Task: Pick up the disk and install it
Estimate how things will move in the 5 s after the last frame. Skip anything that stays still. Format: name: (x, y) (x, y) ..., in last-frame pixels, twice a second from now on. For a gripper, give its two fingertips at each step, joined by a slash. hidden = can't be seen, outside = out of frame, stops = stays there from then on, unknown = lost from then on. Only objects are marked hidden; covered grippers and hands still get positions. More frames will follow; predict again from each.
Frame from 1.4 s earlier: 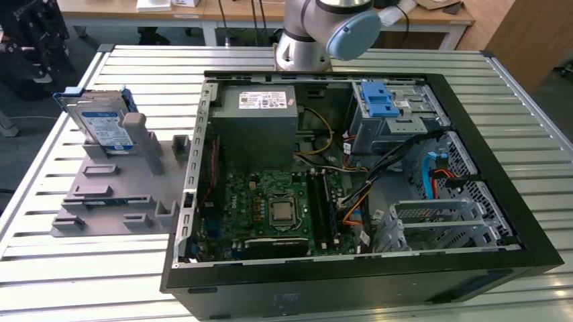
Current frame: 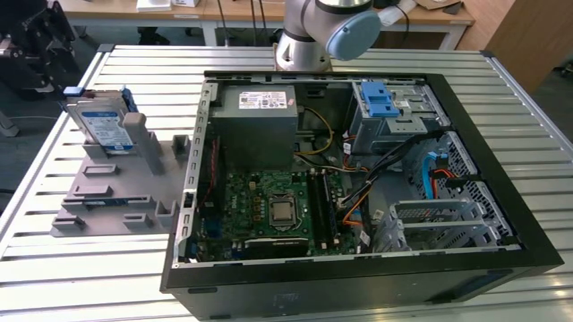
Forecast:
black robot gripper: (55, 99)/(73, 80) (57, 102)/(76, 82) (60, 105)/(78, 84) (63, 107)/(81, 87) (66, 110)/(83, 89) (68, 111)/(84, 91) (69, 112)/(84, 92) (70, 112)/(84, 93) (72, 113)/(85, 94) stops

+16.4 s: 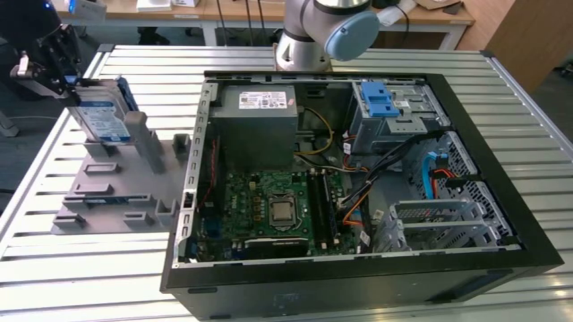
hard disk in blue caddy: (100, 111) (100, 110) (99, 109) (98, 108) (97, 106) (97, 106) (97, 105) (96, 104) (96, 104) (94, 102) (93, 99)
black robot gripper: (75, 106)/(79, 98) (75, 105)/(79, 97) (74, 104)/(78, 97) (73, 102)/(77, 95) (72, 101)/(76, 94) (72, 100)/(75, 93) (71, 99)/(75, 92) (70, 98)/(74, 91) (70, 98)/(73, 90) (68, 96)/(72, 89) (67, 93)/(70, 86)

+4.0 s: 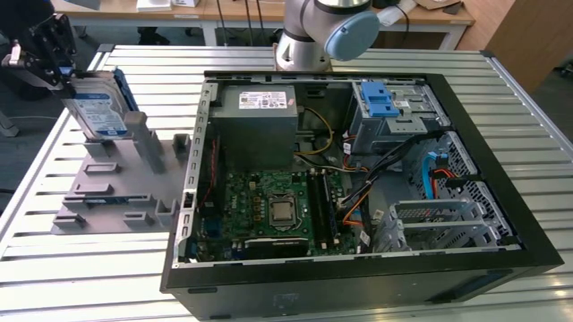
hard disk in blue caddy: (96, 104) (94, 102) (93, 99) (91, 97) (90, 94) (89, 93) (88, 92) (88, 90) stops
black robot gripper: (70, 98)/(73, 90) (68, 96)/(72, 89) (67, 93)/(70, 86) (65, 90)/(68, 83) (63, 87)/(66, 80) (62, 86)/(66, 78) (61, 84)/(65, 77) (61, 83)/(64, 76) stops

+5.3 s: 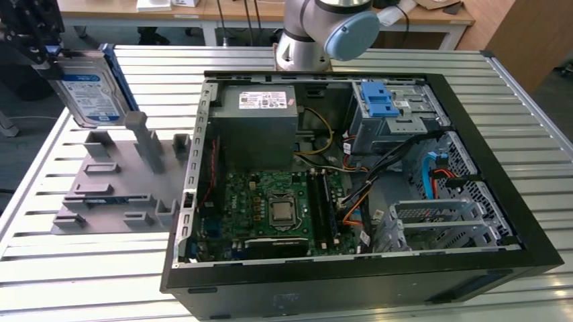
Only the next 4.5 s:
black robot gripper: (58, 79)/(62, 72) (58, 78)/(61, 71) (57, 78)/(61, 70) (56, 77)/(60, 70) (55, 75)/(59, 68) (54, 74)/(58, 67) (53, 72)/(57, 65) stops

